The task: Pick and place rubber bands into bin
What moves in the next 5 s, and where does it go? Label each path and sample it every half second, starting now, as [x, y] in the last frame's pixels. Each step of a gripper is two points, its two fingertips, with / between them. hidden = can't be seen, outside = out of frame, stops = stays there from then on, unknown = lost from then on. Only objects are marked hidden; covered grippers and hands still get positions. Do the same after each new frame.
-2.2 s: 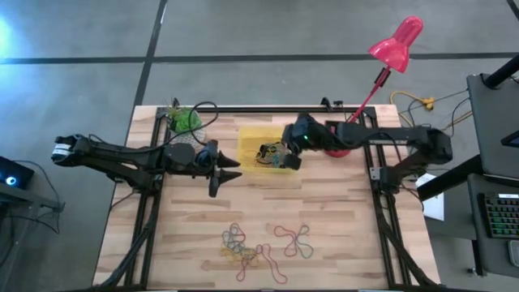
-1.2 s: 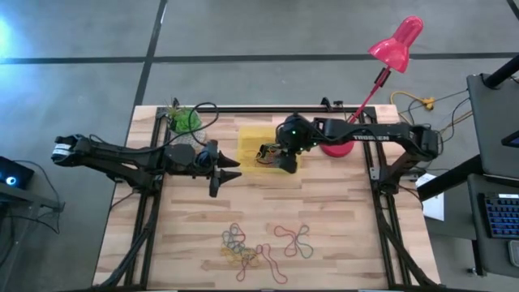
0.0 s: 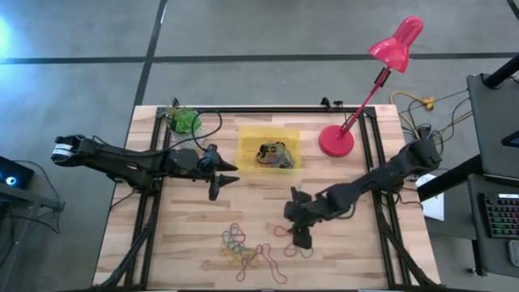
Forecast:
red rubber band: [287, 240] [287, 240] hidden hidden hidden hidden [285, 238] [280, 231] [272, 219] [269, 197] [268, 172]
robot's right gripper: [288, 231]/[289, 222] [286, 241]/[290, 227] [291, 242]/[296, 229] [289, 244]/[294, 232] [292, 244]/[296, 234] [295, 240]/[295, 240] [293, 235]/[293, 235] [287, 226]/[287, 226] [275, 215]/[275, 215] [276, 191]/[276, 191] [280, 164]/[280, 163]

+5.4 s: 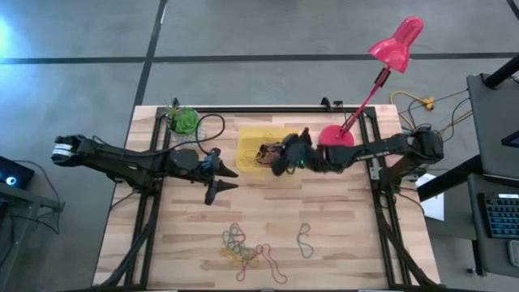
robot's left gripper: [239, 176]/[238, 185] [239, 175]/[239, 183] [242, 171]/[243, 179] [247, 182]/[248, 190] [250, 184]/[250, 191] [246, 194]/[245, 202] [242, 205]/[240, 212] [231, 224]/[230, 230] [227, 236]/[224, 241] [234, 236]/[231, 240] [237, 237]/[233, 241]
robot's right gripper: [275, 148]/[275, 148] [279, 143]/[280, 143] [279, 151]/[281, 149] [278, 162]/[280, 156] [295, 203]/[294, 197] [292, 234]/[291, 226] [276, 249]/[275, 242] [283, 243]/[282, 238] [281, 231]/[281, 227] [293, 224]/[293, 219] [299, 221]/[300, 217]

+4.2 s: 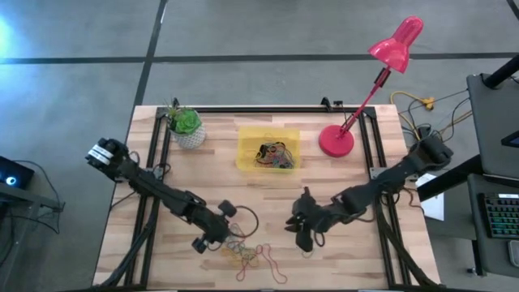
teal rubber band: [233, 239] [233, 239] [233, 239] [233, 240] [234, 240] [235, 241] [236, 241] [238, 241] [242, 236] [254, 217] [267, 183]
robot's left gripper: [230, 235]/[226, 240] [237, 237]/[233, 241] [237, 238]/[233, 241] [239, 239]/[235, 242] [234, 238]/[230, 242] [235, 237]/[231, 240] [234, 238]/[232, 240] [235, 237]/[235, 237] [243, 232]/[243, 232] [256, 207]/[256, 207] [268, 170]/[268, 170]
robot's right gripper: [285, 229]/[285, 225] [297, 221]/[298, 216] [299, 221]/[300, 217] stops

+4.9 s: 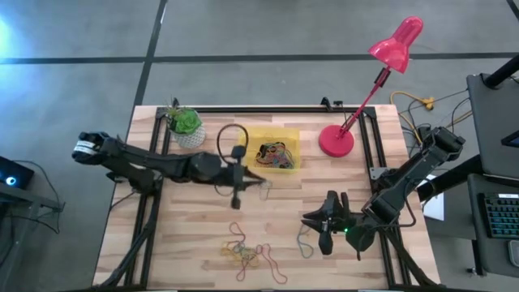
teal rubber band: [265, 189] [273, 159] stops
robot's left gripper: [266, 179]/[266, 179] [268, 144]/[268, 144] [272, 146]/[272, 146] [271, 144]/[271, 144] [260, 178]/[260, 178] [233, 216]/[233, 216] [237, 226]/[234, 230] [243, 235]/[238, 241] [245, 241]/[241, 247] stops
robot's right gripper: [301, 220]/[302, 217] [302, 220]/[303, 217] [302, 220]/[303, 216] [303, 219]/[304, 216] [311, 228]/[312, 225] [305, 238]/[306, 230] stops

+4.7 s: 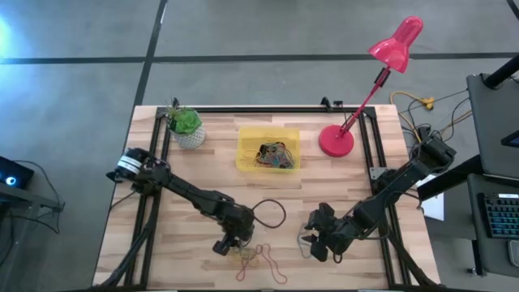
green rubber band: [244, 251] [248, 240] [251, 228] [256, 209] [265, 169] [263, 154] [260, 155] stops
yellow rubber band: [241, 255] [241, 250] [241, 246] [242, 241] [243, 236] stops
robot's left gripper: [245, 241]/[241, 247] [246, 243]/[244, 247] [250, 236]/[250, 236] [264, 198]/[264, 198] [270, 162]/[270, 162] [264, 134]/[264, 134] [261, 139]/[261, 142] [255, 148]/[256, 155] [243, 156]/[243, 163] [236, 155]/[236, 162] [236, 156]/[235, 163]
robot's right gripper: [302, 238]/[304, 229] [302, 238]/[304, 230] [302, 238]/[304, 230] [303, 238]/[304, 229] [300, 233]/[302, 224] [292, 220]/[295, 213] [288, 217]/[292, 210] [306, 231]/[307, 222] [307, 227]/[306, 217] [305, 240]/[302, 226] [302, 242]/[299, 227]

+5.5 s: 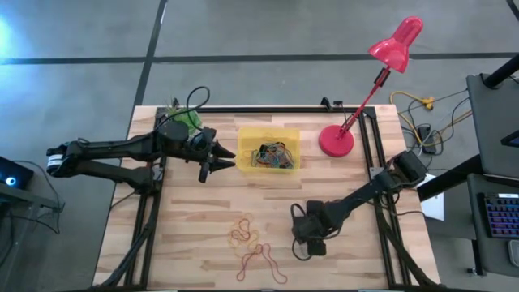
teal rubber band: [305, 241] [303, 239] [302, 236] [295, 230] [286, 221] [277, 213] [270, 201] [265, 171] [264, 158] stops
robot's right gripper: [312, 239]/[312, 226] [309, 238]/[310, 227] [311, 234]/[312, 229] [312, 233]/[312, 233] [300, 229]/[300, 229] [284, 216]/[284, 216] [276, 195]/[276, 195] [275, 159]/[275, 159] [282, 138]/[282, 138] [278, 152]/[279, 151] [275, 157]/[280, 150]

